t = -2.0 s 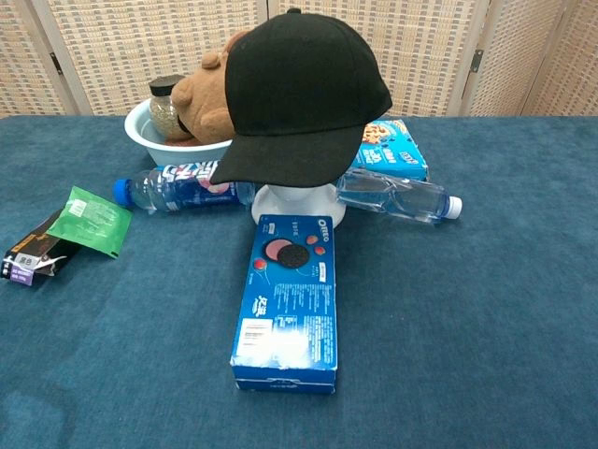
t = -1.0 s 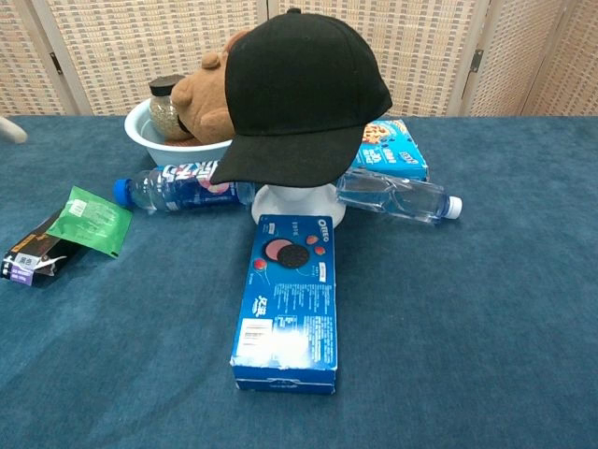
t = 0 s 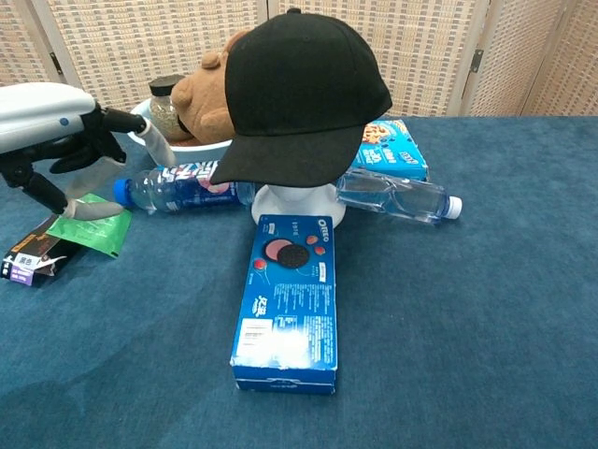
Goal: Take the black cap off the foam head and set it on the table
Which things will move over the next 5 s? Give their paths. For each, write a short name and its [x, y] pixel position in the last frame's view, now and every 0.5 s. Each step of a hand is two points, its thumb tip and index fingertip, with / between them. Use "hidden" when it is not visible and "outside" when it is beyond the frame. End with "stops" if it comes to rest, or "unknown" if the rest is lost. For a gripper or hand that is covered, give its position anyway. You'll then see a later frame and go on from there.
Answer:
black baseball cap: [301, 98] [301, 98] [301, 98] [303, 98] [307, 96] [307, 95] [306, 89] [306, 79] [304, 64] [298, 50] [294, 45]
robot hand: [121, 209]/[171, 164] [170, 208]/[217, 154] [205, 204]/[247, 148] [237, 191]/[267, 139] [263, 183]/[287, 135] [268, 179]/[284, 139] [266, 164]/[262, 142] [260, 143]/[251, 123] [256, 113]/[237, 98] [252, 70]/[225, 56] [257, 16]/[229, 11]

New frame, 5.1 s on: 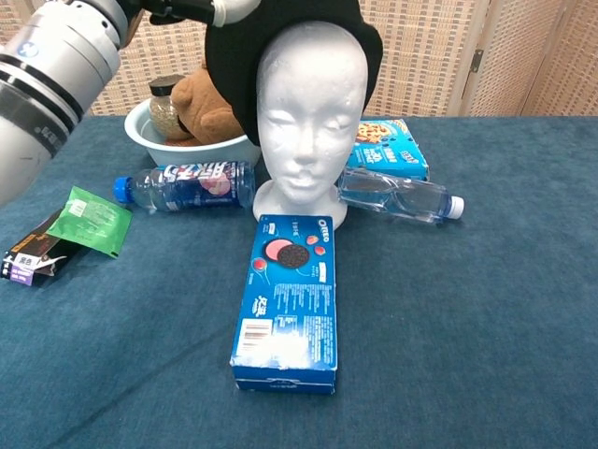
black baseball cap: [293, 44] [299, 11] [269, 3] [197, 2] [131, 5] [80, 15] [57, 39] [53, 87] [62, 135] [62, 139] [65, 153]
robot hand: [259, 1]/[231, 0] outside outside outside outside outside outside outside [20, 147]/[0, 129] [20, 183]/[1, 167] [5, 206]/[6, 176]

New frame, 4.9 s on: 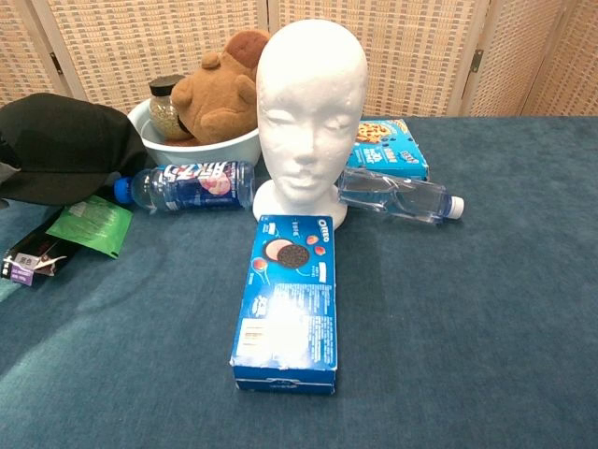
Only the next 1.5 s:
black baseball cap: [64, 150] [71, 167] stops
robot hand: [7, 205]/[0, 185] [0, 210]/[31, 141] outside outside

